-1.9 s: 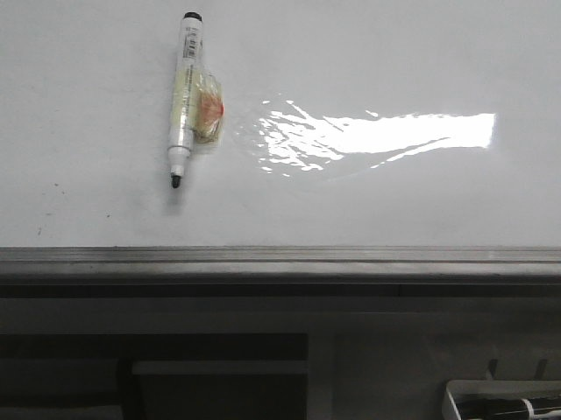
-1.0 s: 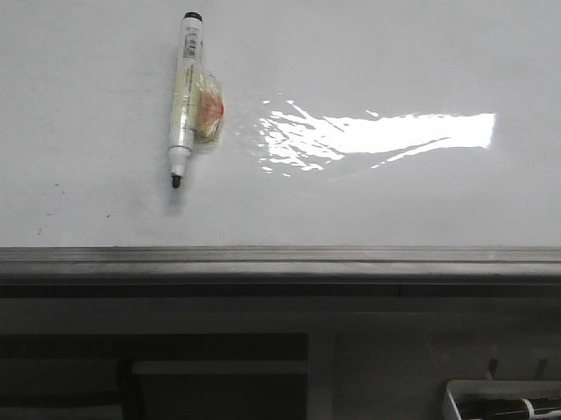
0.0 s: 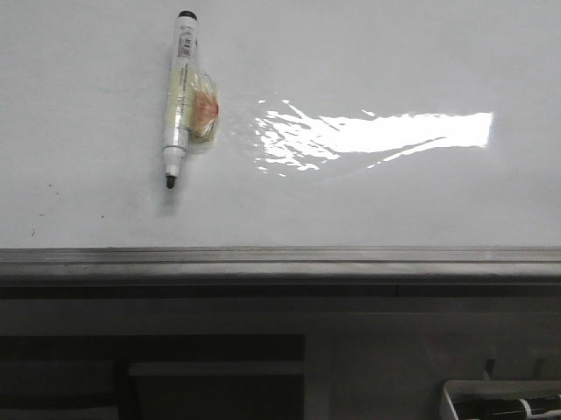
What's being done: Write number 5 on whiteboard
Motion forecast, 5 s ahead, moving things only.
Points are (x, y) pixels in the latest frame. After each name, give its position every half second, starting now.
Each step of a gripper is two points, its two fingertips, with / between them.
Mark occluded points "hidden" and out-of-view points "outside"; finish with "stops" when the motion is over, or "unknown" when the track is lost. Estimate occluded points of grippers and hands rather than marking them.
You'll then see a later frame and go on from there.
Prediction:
white marker with taped red magnet: (188, 100) (188, 100) (188, 100) (205, 135) (226, 179) (263, 200) (297, 187) (309, 159) (316, 139) (332, 139) (346, 153)
robot's left gripper: outside outside (114, 108)/(152, 90) (171, 162)/(208, 153) (184, 191)/(193, 196) (212, 257)/(209, 279) (237, 216)/(237, 237) (245, 201)/(245, 221) (259, 173)/(260, 192) (274, 197)/(275, 218) (274, 202)/(276, 224)
robot's right gripper: outside outside outside outside outside (488, 65)/(508, 51) outside (405, 18)/(438, 11) (346, 69)/(383, 51) (321, 31)/(362, 19) (345, 57)/(360, 50)

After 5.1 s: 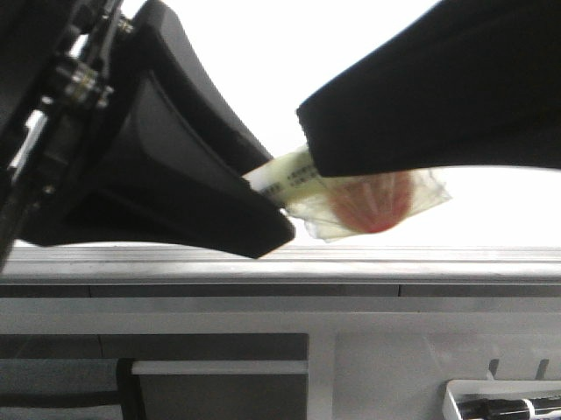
white marker with taped red magnet: (346, 156) (377, 117) (340, 81) (334, 15) (363, 2) (362, 29) (358, 61) (363, 92) (389, 126) (384, 105) (357, 45)
robot's left gripper: (276, 205)/(277, 226) (258, 62)/(300, 129) outside stops
robot's right gripper: (346, 59)/(361, 52) (362, 10)/(376, 5) outside outside outside outside (360, 3)/(378, 1) (369, 45)/(388, 44) (441, 61)/(462, 59) (337, 45)/(357, 47) outside

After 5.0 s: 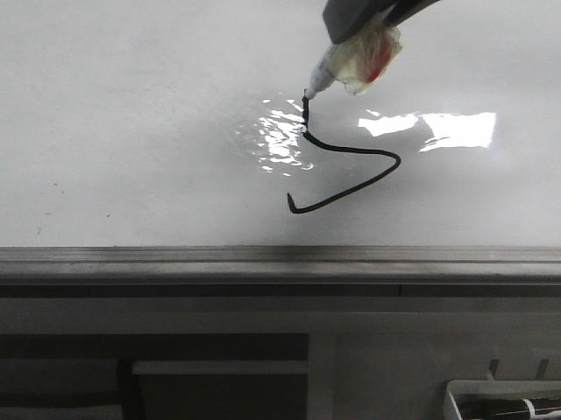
white marker with taped red magnet: (357, 45) (361, 50) (388, 52) (464, 48) hidden (285, 2) (184, 31) (174, 36) (173, 44) (154, 28) (159, 38)
robot's left gripper: outside outside outside outside outside outside (95, 1)/(49, 3) (91, 64)/(78, 72) (109, 98)/(79, 130) (108, 111)/(92, 130) (107, 124)/(94, 140)
robot's right gripper: outside (349, 5)/(367, 4) (397, 8)/(416, 6) outside outside outside outside outside outside outside outside

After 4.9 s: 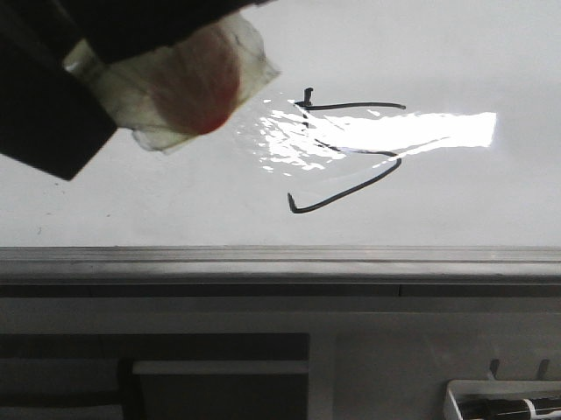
white marker with taped red magnet: (158, 37) (162, 42) (173, 20) (179, 24) (181, 45) (189, 55) (189, 61) stops
robot's left gripper: (107, 123)/(94, 139) (116, 124)/(107, 136) (164, 74)/(173, 75) (193, 88)/(204, 86) (188, 99)/(199, 96) (196, 119)/(207, 116) (190, 122)/(218, 115) (180, 119)/(239, 103) outside outside outside

